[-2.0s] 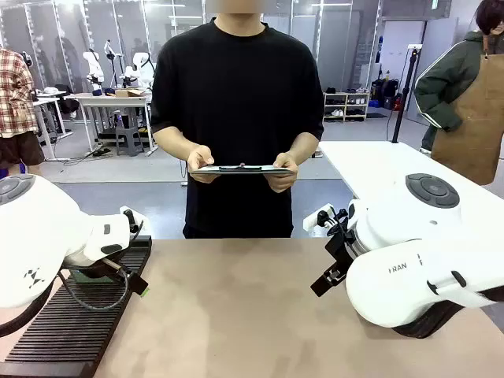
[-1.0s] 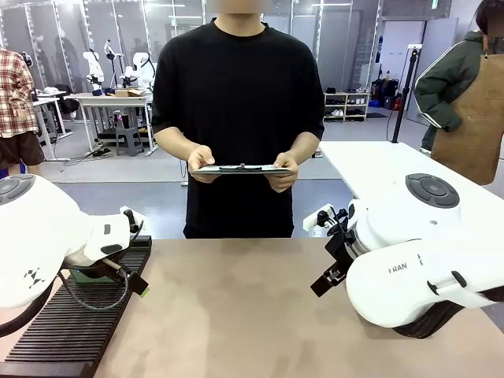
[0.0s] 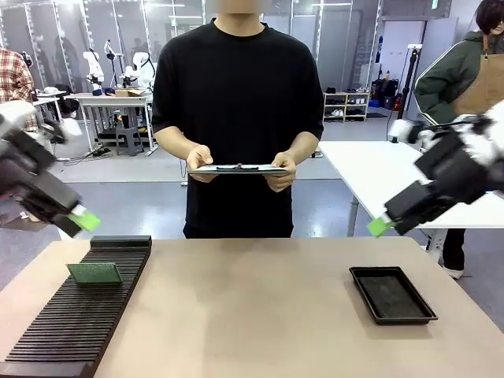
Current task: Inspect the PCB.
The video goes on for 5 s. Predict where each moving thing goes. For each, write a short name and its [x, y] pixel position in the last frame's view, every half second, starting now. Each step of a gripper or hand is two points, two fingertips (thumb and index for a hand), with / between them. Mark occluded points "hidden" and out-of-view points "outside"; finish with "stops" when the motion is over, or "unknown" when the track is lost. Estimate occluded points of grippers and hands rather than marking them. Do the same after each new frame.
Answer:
robot's left gripper: [96, 229]/[81, 233] outside outside outside outside outside [5, 281]/[22, 243] [7, 283]/[27, 243] [21, 273]/[41, 235] [44, 279]/[62, 245] [61, 282]/[77, 251]
robot's right gripper: [397, 233]/[373, 232] [491, 242]/[488, 222] outside outside outside stops

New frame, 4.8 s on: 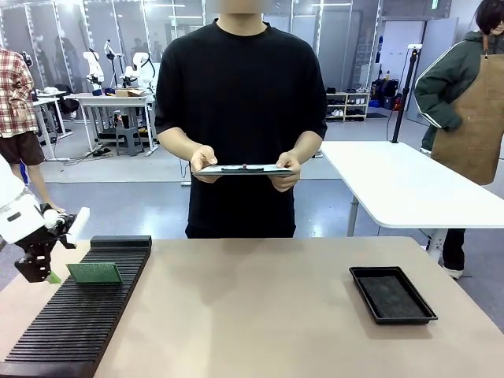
green circuit board: [94, 273] [94, 273] [94, 273] [94, 273] [94, 265] [94, 258] [94, 250] [109, 241] [124, 232] [139, 223] [143, 225]
hand on the left: [214, 162]/[222, 176] [213, 163]/[220, 176] [214, 163]/[220, 177] [213, 162]/[220, 176] [212, 162]/[218, 176] [211, 162]/[216, 176] [209, 162]/[214, 176] [207, 163]/[217, 175] [205, 163]/[219, 173] [202, 164]/[222, 172] [202, 161]/[221, 171]
hand on the right: [279, 165]/[269, 176] [278, 165]/[268, 176] [278, 166]/[268, 177] [277, 166]/[267, 177] [276, 167]/[266, 178] [275, 168]/[265, 179] [273, 169]/[264, 180] [270, 167]/[259, 178] [267, 166]/[255, 175] [265, 165]/[250, 172] [270, 160]/[250, 172]
robot's left gripper: [56, 281]/[72, 249] [64, 284]/[79, 254] [67, 287]/[81, 259] [80, 280]/[81, 280] [81, 281]/[82, 278] [81, 277]/[82, 276] [80, 257]/[80, 256] [77, 247]/[77, 246] [116, 228]/[116, 228] [144, 239]/[144, 239] [147, 239]/[147, 239]

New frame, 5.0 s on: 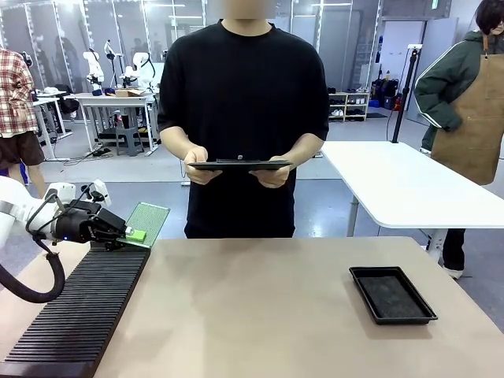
green circuit board: [143, 225] [144, 226] [145, 228] [145, 228] [145, 228] [145, 228] [145, 228] [152, 223] [161, 211] [172, 186] [190, 155]
clipboard with paper: [239, 165] [250, 166] [261, 167] [273, 167] [277, 166] [274, 164] [270, 165] [265, 170] [263, 177] [262, 182] [259, 181]
pink pen: [240, 158] [252, 159] [263, 160] [273, 162] [276, 161] [274, 159] [270, 160] [265, 165] [263, 174] [262, 180] [259, 179]
hand on the left: [202, 161]/[221, 171] [206, 162]/[223, 173] [209, 164]/[225, 176] [171, 183]/[194, 191] [150, 198]/[171, 203] [149, 208]/[160, 212] [149, 210]/[158, 213] [156, 206]/[163, 208] [165, 195]/[168, 197] [174, 172]/[170, 177] [183, 144]/[177, 152]
hand on the right: [270, 160]/[250, 172] [280, 162]/[261, 172] [289, 164]/[272, 173] [295, 164]/[278, 172] [295, 161]/[276, 170] [288, 159]/[270, 168] [282, 160]/[266, 169] [281, 164]/[269, 175] [284, 170]/[276, 184] [286, 174]/[280, 190] [285, 174]/[279, 189]
robot's left gripper: [147, 239]/[147, 239] [148, 241]/[148, 242] [148, 241]/[148, 242] [148, 241]/[148, 242] [148, 241]/[148, 242] [148, 241]/[148, 242] [148, 241]/[148, 242] [145, 235]/[147, 247] [141, 230]/[145, 250] [139, 229]/[144, 250] [137, 228]/[142, 250]

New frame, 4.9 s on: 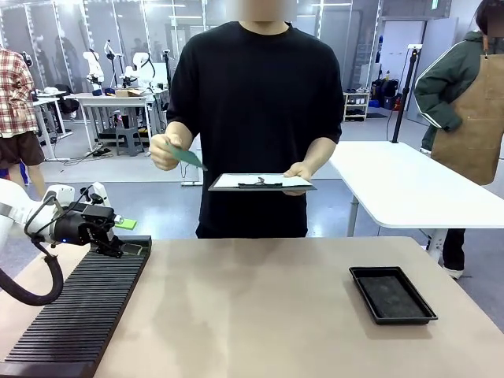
green circuit board: [185, 156] [208, 153] [231, 150] [246, 147] [249, 145] [252, 144] [254, 147] [253, 157] [246, 164] [240, 167] [249, 169]
clipboard with paper: [261, 182] [254, 179] [247, 176] [244, 175] [246, 174] [247, 174] [251, 176] [260, 182] [260, 186] [252, 187] [249, 188]
pink pen: [261, 180] [254, 177] [247, 174] [243, 172] [244, 171] [244, 171] [249, 173] [258, 180] [258, 183] [250, 185] [249, 186]
hand on the left: [179, 145]/[172, 152] [198, 143]/[195, 150] [217, 141]/[218, 148] [229, 139]/[234, 147] [232, 139]/[237, 147] [234, 138]/[240, 146] [237, 143]/[244, 150] [241, 155]/[248, 161] [240, 163]/[247, 167] [235, 165]/[241, 169] [242, 167]/[248, 171]
hand on the right: [286, 175]/[280, 190] [280, 172]/[274, 186] [273, 169]/[267, 183] [270, 167]/[263, 180] [270, 166]/[264, 179] [271, 165]/[266, 178] [274, 167]/[269, 180] [281, 172]/[275, 186] [281, 176]/[274, 190] [273, 178]/[267, 192] [273, 180]/[269, 195]
robot's left gripper: [137, 228]/[142, 250] [137, 228]/[142, 250] [137, 228]/[142, 250] [118, 197]/[121, 222] [26, 186]/[18, 210] outside outside outside stops

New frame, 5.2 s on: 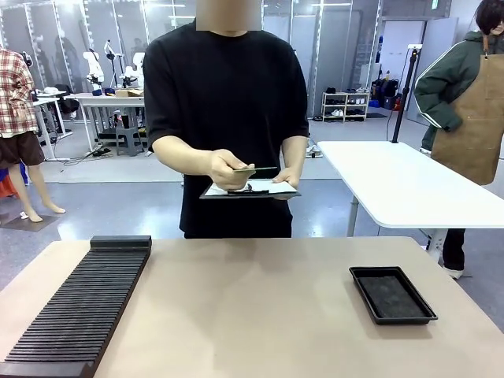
green circuit board: [254, 169] [263, 170] [273, 171] [284, 171] [289, 171] [295, 172] [297, 172] stops
clipboard with paper: [249, 188] [260, 191] [268, 193] [272, 194] stops
pink pen: [249, 187] [259, 190] [268, 192] [272, 193] stops
hand on the left: [247, 167]/[254, 172] [256, 167]/[261, 173] [266, 167]/[270, 173] [275, 167]/[279, 173] [280, 167]/[283, 174] [285, 168]/[288, 174] [287, 168]/[289, 175] [287, 168]/[288, 176] [287, 169]/[287, 177] [286, 170]/[286, 178] [284, 167]/[285, 181]
hand on the right: [275, 181]/[270, 195] [284, 183]/[281, 196] [291, 185]/[289, 196] [294, 186]/[293, 197] stops
robot's right gripper: outside [496, 229]/outside [446, 203]/[453, 147] [385, 192]/[387, 139] [346, 189]/[347, 138] [320, 197]/[319, 148] [296, 193]/[295, 157] [288, 183]/[288, 167] [287, 176]/[287, 174] stops

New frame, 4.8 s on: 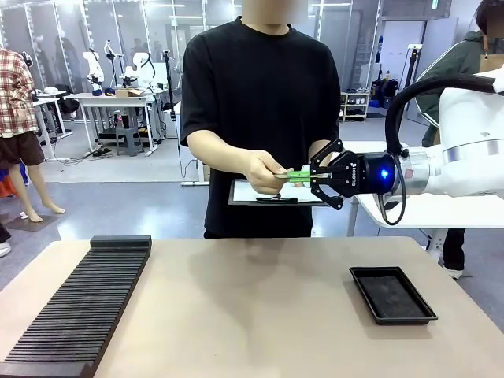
green circuit board: [297, 176] [297, 176] [297, 176] [297, 176] [301, 178] [322, 190] [343, 202] [360, 223] [372, 249] [378, 269] [379, 280]
clipboard with paper: [278, 193] [272, 195] [267, 197] [263, 199] [262, 200] [256, 198] [249, 195] [247, 186] [249, 180] [253, 185] [253, 188]
pink pen: [277, 193] [272, 195] [267, 197] [263, 199] [263, 200] [254, 194] [245, 188] [248, 167] [253, 150] [249, 157] [243, 160]
hand on the left: [286, 171]/[286, 179] [282, 161]/[284, 185] [279, 152]/[282, 191] [270, 145]/[278, 197] [246, 152]/[265, 203] [242, 166]/[251, 198] [238, 180]/[237, 193] [248, 165]/[244, 172] [257, 147]/[255, 156] [253, 153]/[251, 161] [246, 156]/[246, 164]
hand on the right: [297, 185]/[296, 196] [290, 185]/[291, 197] [284, 184]/[286, 197] [279, 184]/[283, 197] [282, 185]/[286, 197] [280, 184]/[282, 197] [279, 184]/[279, 198] [279, 178]/[276, 191] [280, 174]/[276, 186] [281, 177]/[278, 192] [279, 179]/[277, 194]
robot's right gripper: [288, 177]/[288, 176] [288, 177]/[288, 176] [288, 177]/[288, 176] [288, 177]/[288, 176] [288, 177]/[288, 176] [289, 178]/[289, 177] [332, 209]/[331, 207] [358, 244]/[357, 244] [371, 267]/[370, 267] [376, 288]/[375, 288] [376, 298]/[375, 298]

